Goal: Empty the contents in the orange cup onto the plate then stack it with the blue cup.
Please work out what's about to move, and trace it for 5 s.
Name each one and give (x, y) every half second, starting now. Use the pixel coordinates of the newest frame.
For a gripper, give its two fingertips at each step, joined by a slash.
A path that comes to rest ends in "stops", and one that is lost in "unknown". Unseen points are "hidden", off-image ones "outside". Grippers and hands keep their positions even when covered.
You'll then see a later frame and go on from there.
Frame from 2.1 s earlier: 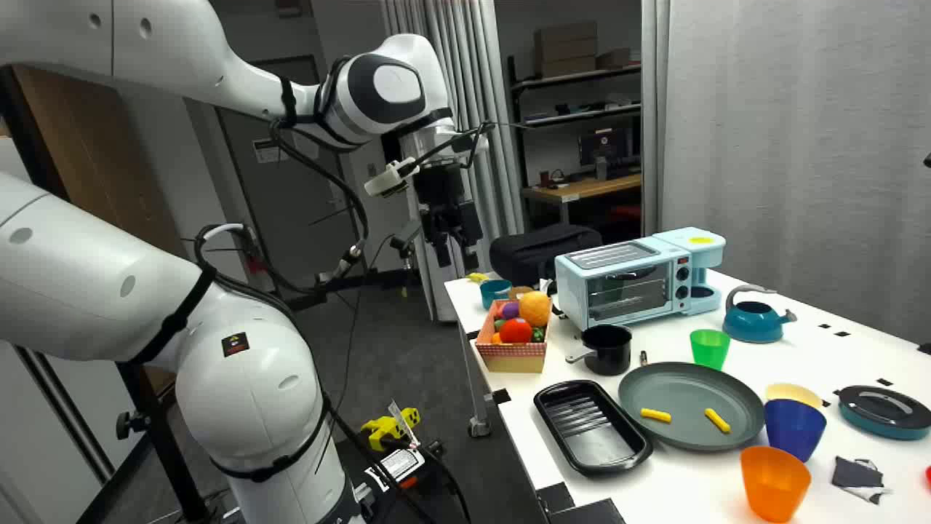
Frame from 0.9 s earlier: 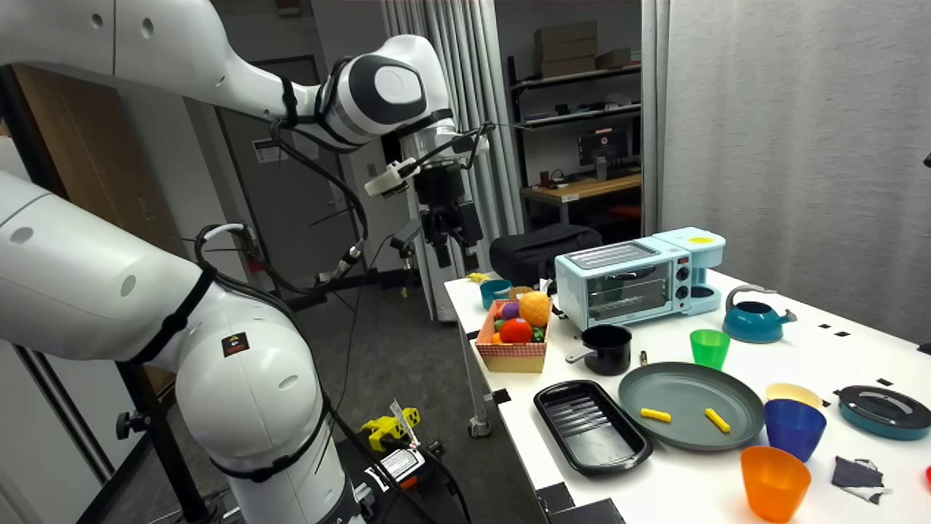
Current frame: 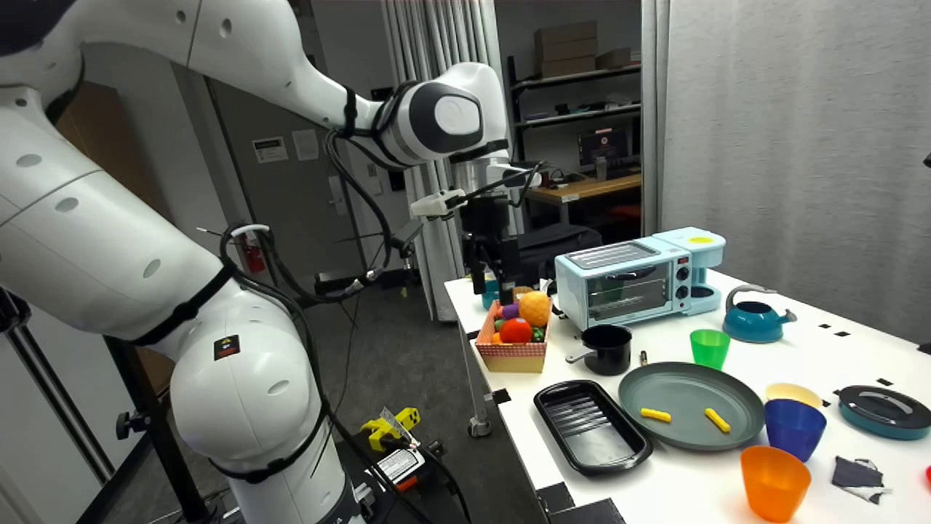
gripper: (508, 302)/(483, 293) (568, 341)/(541, 325) (614, 370)/(586, 352) (616, 369)/(588, 351) (620, 375)/(594, 356) (672, 406)/(649, 380) (731, 429)/(705, 397) (761, 433)/(734, 398) (769, 434)/(741, 399) (764, 442)/(737, 407) (764, 457)/(737, 421)

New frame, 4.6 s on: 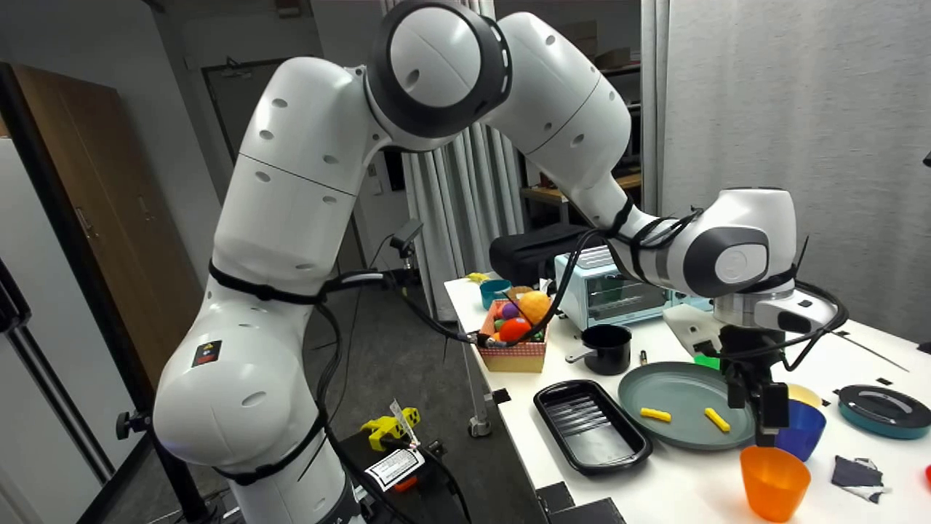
orange cup: (775, 483) (775, 483) (775, 483) (775, 482) (780, 463) (789, 427) (755, 371) (704, 327) (688, 314) (704, 304) (726, 295)
gripper: (764, 444)/(737, 409) (763, 460)/(737, 424) (770, 469)/(745, 433) (770, 474)/(754, 448) (770, 462)/(767, 456) (786, 428)/(785, 426) (747, 348)/(746, 347) (694, 314)/(693, 313) (675, 304)/(674, 303) (696, 291)/(695, 290) (723, 282)/(722, 280)

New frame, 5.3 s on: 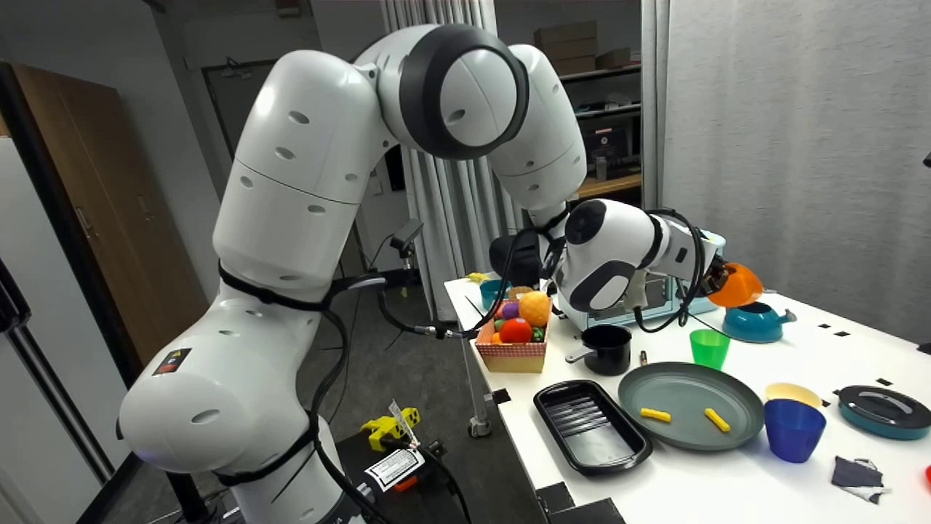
orange cup: (735, 285) (747, 266) (760, 239) (767, 225) (787, 243) (807, 294) (807, 331) (798, 357) (794, 379) (793, 397) (793, 415)
gripper: (728, 270)/(728, 268) (738, 248)/(738, 246) (751, 213)/(750, 211) (756, 197)/(755, 195) (774, 216)/(773, 214) (815, 273)/(815, 271) (818, 339)/(818, 337) (807, 353)/(807, 351) (798, 366)/(799, 365) (805, 383)/(806, 382) (797, 397)/(800, 389)

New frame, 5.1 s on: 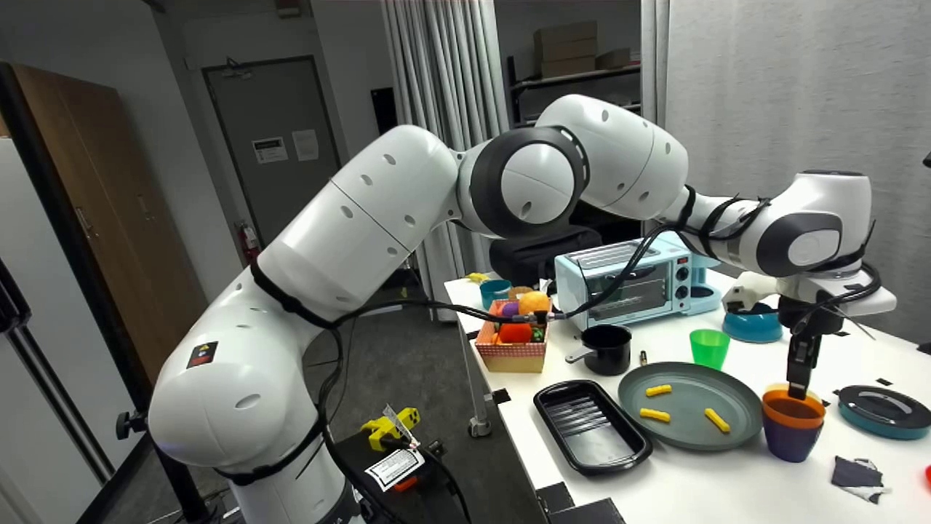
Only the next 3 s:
gripper: (798, 398)/(801, 388) (821, 378)/(827, 352) (812, 341)/(806, 310) (767, 340)/(749, 308) (743, 344)/(721, 309) stops

